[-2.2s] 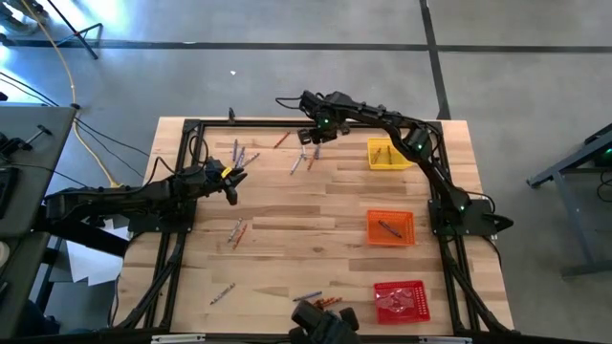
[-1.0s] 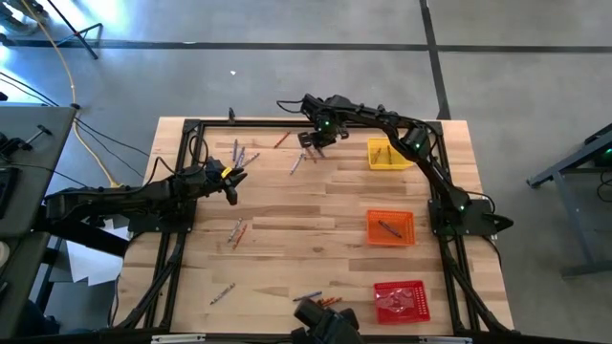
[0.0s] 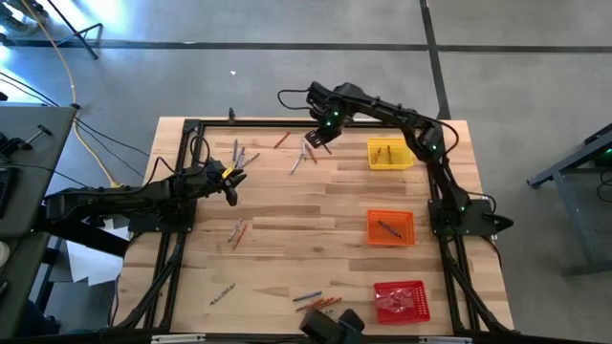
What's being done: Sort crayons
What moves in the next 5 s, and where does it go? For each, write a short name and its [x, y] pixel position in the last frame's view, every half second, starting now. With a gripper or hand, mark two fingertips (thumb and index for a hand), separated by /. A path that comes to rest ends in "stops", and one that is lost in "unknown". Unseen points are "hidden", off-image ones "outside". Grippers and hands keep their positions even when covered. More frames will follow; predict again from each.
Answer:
purple crayon: [324, 145] [327, 155] [323, 186] [351, 202] [369, 205] [377, 210] [384, 215] [389, 220] [390, 223] [387, 224] [375, 222]
robot's right gripper: [324, 144]/[324, 144] [326, 153]/[326, 153] [325, 179]/[325, 179] [346, 190]/[346, 190] [369, 193]/[369, 193] [383, 199]/[383, 199] [388, 212]/[388, 212] [390, 220]/[390, 220] [391, 222]/[391, 222] stops

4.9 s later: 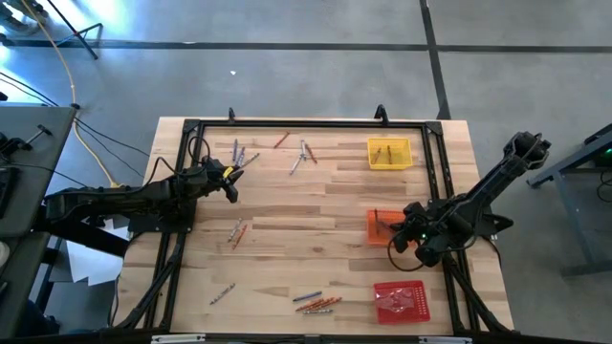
robot's left gripper: [240, 167]/[243, 171] [246, 161]/[248, 164] [256, 154]/[259, 159] [267, 137]/[274, 145] [275, 129]/[282, 137] [276, 133]/[282, 139] [276, 131]/[282, 138] [272, 135]/[278, 141] [274, 137]/[280, 143] [273, 138]/[279, 144] [274, 143]/[279, 147]
robot's right gripper: [390, 226]/[390, 226] [382, 208]/[382, 208] [382, 187]/[382, 187] [384, 171]/[387, 168] [389, 154]/[393, 152] [393, 150]/[397, 148] stops

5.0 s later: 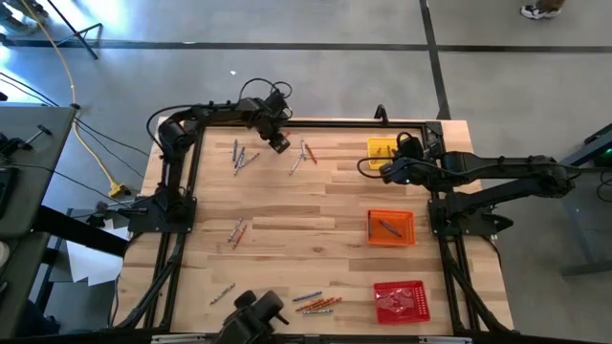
red-orange crayon: [281, 140] [282, 140] [289, 139] [312, 140] [331, 153] [329, 158] [330, 162] [331, 168] [331, 168] [331, 167] [360, 147]
robot's left gripper: [274, 143]/[279, 147] [279, 142]/[279, 142] [284, 142]/[284, 142] [310, 143]/[310, 143] [328, 156]/[328, 156] [328, 162]/[328, 162] [330, 165]/[330, 165] [331, 173]/[331, 173] [331, 174]/[331, 174] [331, 170]/[331, 172] [329, 168]/[331, 176]
robot's right gripper: [393, 150]/[397, 148] [392, 152]/[396, 150] [391, 154]/[395, 152] [395, 155]/[399, 153] [377, 154]/[380, 153] [352, 154]/[354, 151] [331, 167]/[333, 164] [329, 168]/[331, 164] [328, 168]/[329, 167] [329, 167]/[329, 167] [363, 141]/[363, 141]

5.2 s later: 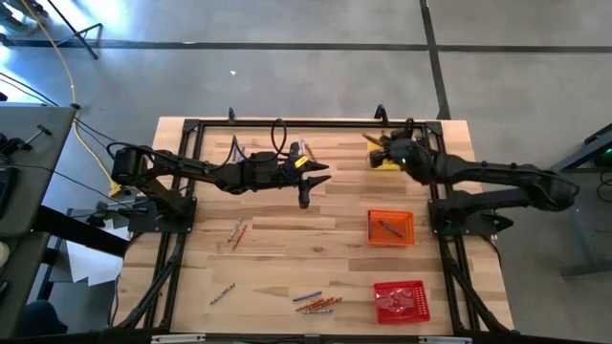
gray-wrapped crayon: hidden hidden hidden hidden [296, 164] [296, 164] [296, 164] [298, 164] [299, 163] [304, 164] [318, 166]
robot's left gripper: [329, 168]/[331, 176] [329, 169]/[330, 177] [327, 164]/[329, 172] [320, 163]/[323, 171] [295, 155]/[298, 161] [291, 162]/[294, 168] [292, 163]/[295, 168] [290, 168]/[293, 173] [289, 171]/[290, 171] [297, 167]/[297, 167] [314, 171]/[314, 171]
robot's right gripper: [384, 138]/[384, 138] [394, 143]/[394, 143] [390, 149]/[392, 149] [382, 145]/[388, 143] [373, 156]/[377, 153] [369, 170]/[372, 166] [368, 171]/[372, 167] [368, 171]/[372, 167] [368, 171]/[372, 167] [371, 168]/[375, 165] [360, 172]/[364, 168]

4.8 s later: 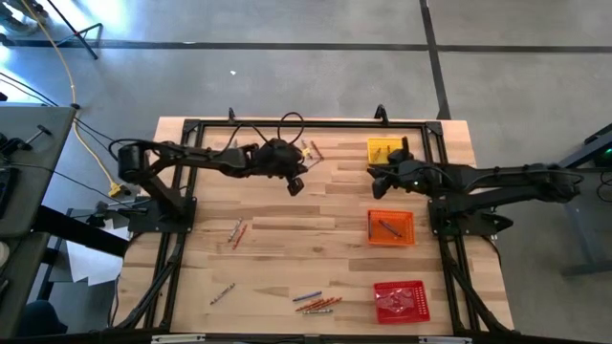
gray-wrapped crayon: [311, 165] [327, 169] [333, 177] [332, 184] [331, 186] [335, 187] [356, 189] hidden hidden hidden hidden
robot's left gripper: [308, 169]/[308, 169] [323, 174]/[323, 174] [328, 181]/[328, 181] [329, 187]/[329, 187] [329, 189]/[329, 189] [329, 188]/[329, 189] [328, 185]/[330, 194] stops
robot's right gripper: [367, 170]/[372, 167] [343, 181]/[346, 176] [336, 187]/[339, 181] [335, 184]/[338, 178] [336, 182]/[336, 180] [336, 182]/[336, 182] [353, 171]/[353, 171] [375, 228]/[375, 228] [401, 298]/[402, 298] [401, 288]/[402, 288] [396, 294]/[399, 292]

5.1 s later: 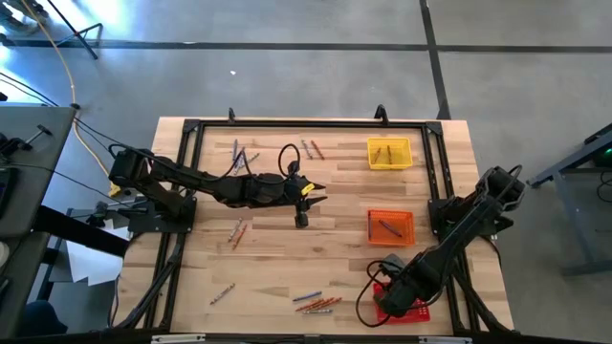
gloved human hand: outside outside outside [254, 334]/[267, 313] [262, 329]/[276, 309] [270, 322]/[285, 305] [275, 316]/[290, 302] [278, 313]/[290, 300] [278, 313]/[290, 301] outside outside
robot's left gripper: [326, 189]/[327, 197] [323, 186]/[324, 194] [304, 146]/[307, 153] [293, 134]/[293, 141] [299, 139]/[297, 145] [303, 141]/[301, 144] [307, 140]/[304, 142] [301, 144]/[299, 146] [300, 146]/[299, 147] [304, 152]/[304, 152] [298, 189]/[298, 189]
robot's right gripper: [395, 294]/[398, 292] [381, 281]/[384, 278] [378, 211]/[380, 208] [379, 191]/[381, 188] [385, 180]/[388, 176] [389, 172]/[391, 169] [390, 168]/[392, 165] [392, 164]/[394, 161] [392, 163]/[395, 160] [392, 163]/[395, 160] [399, 168]/[402, 165]

